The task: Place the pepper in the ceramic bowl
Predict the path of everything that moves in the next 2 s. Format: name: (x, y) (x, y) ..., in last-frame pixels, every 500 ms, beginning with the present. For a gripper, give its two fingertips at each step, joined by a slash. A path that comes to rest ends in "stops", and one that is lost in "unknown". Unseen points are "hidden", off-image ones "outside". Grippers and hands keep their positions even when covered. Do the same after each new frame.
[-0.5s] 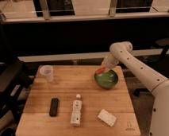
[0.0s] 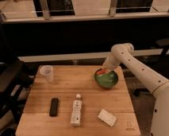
red pepper: (102, 72) (104, 73) (105, 73) (106, 74) (110, 79)
robot's right gripper: (106, 72)/(105, 71) (107, 73)/(106, 72) (109, 74)/(107, 72) (113, 78)/(105, 68) (114, 79)/(106, 67)

